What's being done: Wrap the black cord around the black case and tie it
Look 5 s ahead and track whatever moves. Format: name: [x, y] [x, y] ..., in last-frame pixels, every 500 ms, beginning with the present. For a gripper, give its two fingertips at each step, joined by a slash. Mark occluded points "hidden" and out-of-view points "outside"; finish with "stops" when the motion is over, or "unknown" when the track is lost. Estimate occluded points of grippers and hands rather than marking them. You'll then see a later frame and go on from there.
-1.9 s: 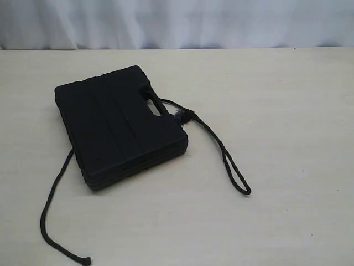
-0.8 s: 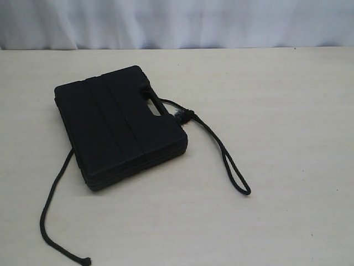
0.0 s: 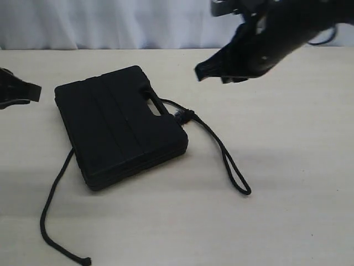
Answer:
black plastic case: [121, 127] [121, 127] [121, 127] [123, 129] [128, 132] [133, 135] [134, 136] [134, 136] [140, 131] [134, 112] [133, 112]
robot's left gripper: [28, 95]/[29, 95] [44, 97]/[66, 110] [44, 95]/[66, 108] [44, 96]/[66, 109] [44, 95]/[66, 108] [37, 86]/[60, 101] [38, 83]/[61, 98] [37, 80]/[61, 94] [37, 80]/[61, 94] [10, 55]/[24, 68] [80, 112]/[93, 142]
robot's right gripper: [221, 78]/[225, 77] [151, 104]/[174, 96] [153, 109]/[170, 101] [160, 105]/[166, 103] [158, 83]/[166, 82] [169, 79]/[171, 79] [165, 106]/[190, 103] [169, 118]/[191, 113] [174, 111]/[181, 110] [147, 76]/[158, 79] [145, 74]/[156, 77]

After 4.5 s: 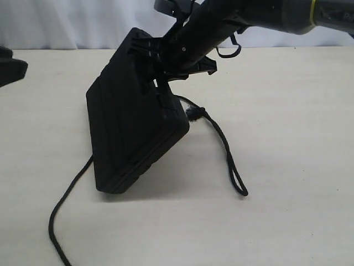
black plastic case: [134, 112] [133, 112] [133, 111] [133, 111] [133, 111] [133, 111] [133, 111] [132, 111] [132, 111] [131, 111] [127, 109]
robot's left gripper: [10, 55]/[24, 68] [80, 112]/[93, 142] [60, 55]/[79, 71] [127, 127]/[136, 143] [120, 112]/[130, 125] [127, 147]/[139, 162] [117, 150]/[147, 174] [116, 151]/[155, 178] [124, 132]/[168, 171] [123, 115]/[166, 150] [119, 115]/[158, 141]
robot's right gripper: [147, 76]/[158, 79] [145, 74]/[156, 77] [144, 73]/[155, 76] [144, 73]/[155, 76] [144, 73]/[155, 76] [144, 73]/[155, 75] [144, 74]/[155, 77] [144, 74]/[155, 77] [141, 75]/[152, 78] [140, 75]/[151, 79] [138, 59]/[172, 70]

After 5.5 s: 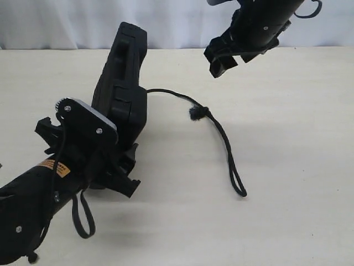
black plastic case: [117, 108] [124, 109] [125, 109] [125, 109] [126, 109] [125, 109] [125, 109] [123, 108] [112, 103] [108, 102] [107, 102]
black cord: [139, 154] [139, 154] [139, 154] [140, 155] [143, 158] [139, 169] [137, 175] stops
robot's left gripper: [104, 123]/[139, 147] [104, 132]/[137, 157] [105, 133]/[138, 158] [105, 133]/[138, 158] [105, 134]/[138, 160] [104, 135]/[137, 160] [104, 135]/[137, 160] [104, 135]/[137, 161] [85, 137]/[119, 154] [81, 138]/[114, 152] [81, 138]/[114, 152]
robot's right gripper: [212, 72]/[242, 60] [212, 82]/[224, 75] [212, 104]/[221, 99] [211, 117]/[219, 112] [218, 125]/[220, 125] [204, 142]/[212, 141] [216, 136]/[228, 126] [214, 126]/[214, 124] [221, 139]/[220, 138] [216, 137]/[214, 136] [216, 139]/[205, 126]

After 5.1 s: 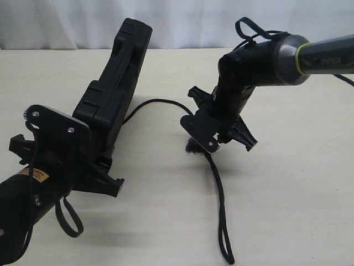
black cord: [136, 174] [136, 174] [136, 176] [134, 178] [127, 174] [120, 167] [114, 161] [119, 160] [121, 160] [121, 160] [123, 151]
robot's right gripper: [219, 142]/[204, 128] [215, 139]/[202, 130] [209, 149]/[195, 141] [202, 158]/[187, 150] [193, 157]/[188, 152] [174, 146]/[171, 140] [198, 143]/[197, 137] [215, 158]/[213, 129] [187, 181]/[173, 160] [190, 180]/[182, 166] [194, 166]/[194, 163]

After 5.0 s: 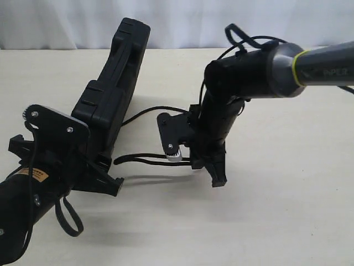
black plastic case: [107, 101] [107, 101] [111, 103] [118, 104] [124, 106] [130, 108] [131, 108] [130, 107] [135, 108] [139, 109] [149, 113]
black cord: [123, 151] [125, 134] [126, 127] [129, 130] [132, 128] [135, 127] [139, 122] [140, 118] [142, 118] [138, 122] [131, 126]
robot's left gripper: [80, 138]/[113, 152] [80, 138]/[114, 152] [86, 138]/[118, 154] [87, 138]/[119, 155] [89, 137]/[121, 155] [98, 138]/[128, 159] [98, 138]/[127, 159] [97, 139]/[127, 158] [102, 141]/[133, 159] [107, 143]/[137, 162] [114, 145]/[142, 166]
robot's right gripper: [194, 166]/[194, 163] [198, 141]/[198, 139] [187, 124]/[187, 122] [194, 145]/[195, 143] [192, 126]/[193, 124] [189, 126]/[190, 125] [202, 114]/[203, 113] [205, 111]/[206, 109] [221, 103]/[223, 101] [201, 111]/[203, 109] [194, 117]/[196, 115]

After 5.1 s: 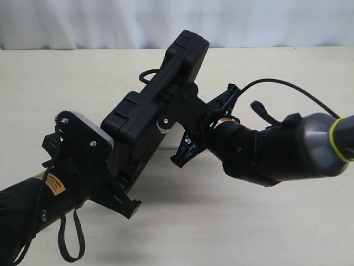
black plastic case: [151, 114] [152, 114] [156, 115] stops
robot's left gripper: [115, 146]/[143, 168] [116, 147]/[143, 169] [117, 160]/[145, 186] [114, 150]/[150, 183] [114, 149]/[150, 186] [59, 88]/[109, 106] [71, 86]/[106, 74] [124, 112]/[134, 83] [143, 118]/[151, 95] [139, 101]/[139, 99] [151, 105]/[151, 104]
robot's right gripper: [189, 116]/[191, 114] [186, 109]/[188, 107] [190, 102]/[192, 100] [188, 103]/[191, 101] [188, 103]/[191, 101] [189, 103]/[191, 101] [189, 102]/[191, 100] [189, 102]/[191, 100] [189, 102]/[191, 100] [180, 109]/[208, 88] [228, 97]/[268, 78]

